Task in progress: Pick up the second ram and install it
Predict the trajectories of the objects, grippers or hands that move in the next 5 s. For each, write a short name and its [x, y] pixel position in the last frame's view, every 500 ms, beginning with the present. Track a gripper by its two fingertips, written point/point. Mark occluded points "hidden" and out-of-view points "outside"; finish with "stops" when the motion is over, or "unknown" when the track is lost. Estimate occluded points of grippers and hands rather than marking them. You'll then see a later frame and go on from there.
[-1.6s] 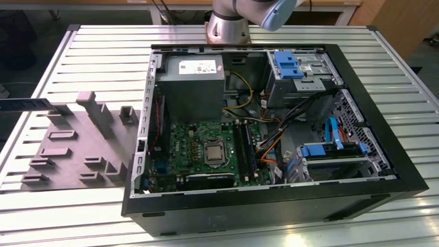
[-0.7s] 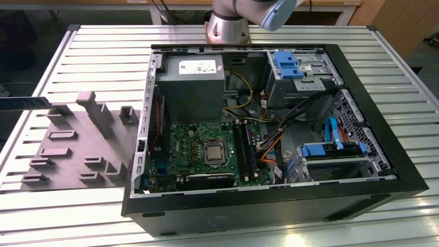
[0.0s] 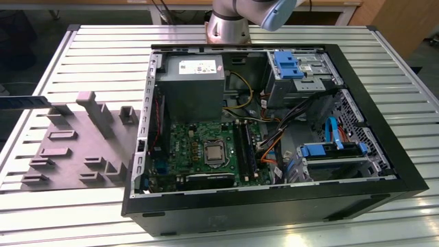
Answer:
dark blue RAM stick: [0, 102] [0, 101] [0, 100] [0, 99] [0, 98] [0, 97] [0, 95] stops

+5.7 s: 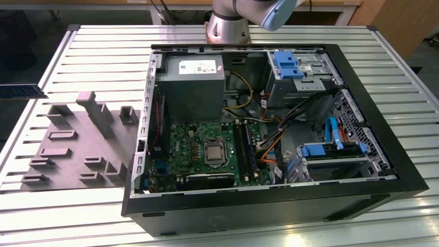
dark blue RAM stick: [0, 92] [0, 92] [1, 92] [2, 92] [4, 91] [6, 91] [10, 91] [13, 91] [16, 91] [20, 91] [23, 91]
gripper: outside outside outside outside outside outside outside outside [2, 94]/[2, 95] [5, 94]/[5, 95] [9, 94]/[8, 95]

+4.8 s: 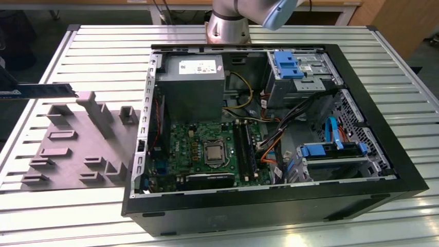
dark blue RAM stick: [22, 91] [25, 91] [28, 91] [31, 91] [34, 91] [37, 91] [40, 91] [44, 91] [47, 91] [51, 91] [54, 90]
gripper: [7, 94]/[7, 95] [11, 94]/[10, 95] [14, 94]/[14, 94] [17, 94]/[17, 94] [20, 93]/[20, 94] [24, 93]/[23, 94] [27, 93]/[27, 94] [31, 93]/[31, 94] [35, 93]/[35, 94] [39, 93]/[38, 93] [42, 93]/[42, 93]

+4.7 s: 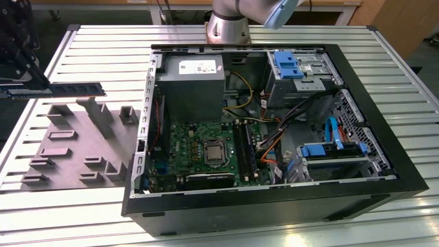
dark blue RAM stick: [52, 91] [56, 90] [59, 90] [63, 90] [66, 90] [70, 90] [74, 90] [78, 89] [81, 89] [85, 89] [88, 89]
gripper: [40, 93]/[40, 93] [44, 92]/[43, 93] [48, 92]/[47, 93] [51, 92]/[51, 93] [54, 92]/[54, 93] [58, 92]/[58, 93] [62, 92]/[62, 92] [66, 91]/[66, 92] [70, 91]/[69, 92] [73, 91]/[73, 92] [77, 91]/[77, 92]

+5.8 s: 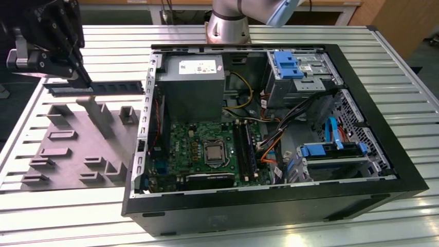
dark blue RAM stick: [94, 89] [97, 89] [99, 89] [102, 89] [104, 89] [108, 89] [111, 88] [115, 88] [119, 88] [122, 88] [125, 88]
gripper: [82, 91]/[82, 91] [85, 91]/[85, 91] [88, 90]/[88, 91] [90, 90]/[90, 91] [93, 90]/[92, 91] [96, 90]/[95, 91] [99, 90]/[99, 91] [103, 90]/[103, 91] [107, 90]/[107, 90] [110, 89]/[110, 90] [114, 89]/[113, 90]

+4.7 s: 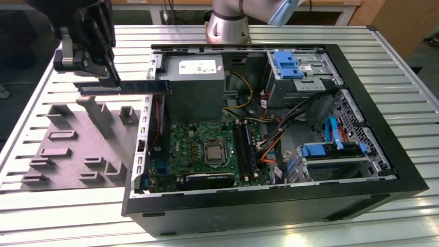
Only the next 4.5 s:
dark blue RAM stick: [123, 88] [127, 88] [130, 87] [132, 87] [135, 87] [138, 87] [141, 87] [144, 87] [147, 86] [149, 86]
gripper: [112, 89]/[111, 90] [115, 89]/[115, 90] [119, 89]/[118, 90] [122, 89]/[121, 90] [124, 89]/[124, 90] [127, 89]/[127, 90] [130, 89]/[130, 89] [133, 88]/[133, 89] [136, 88]/[136, 89] [139, 88]/[139, 89]

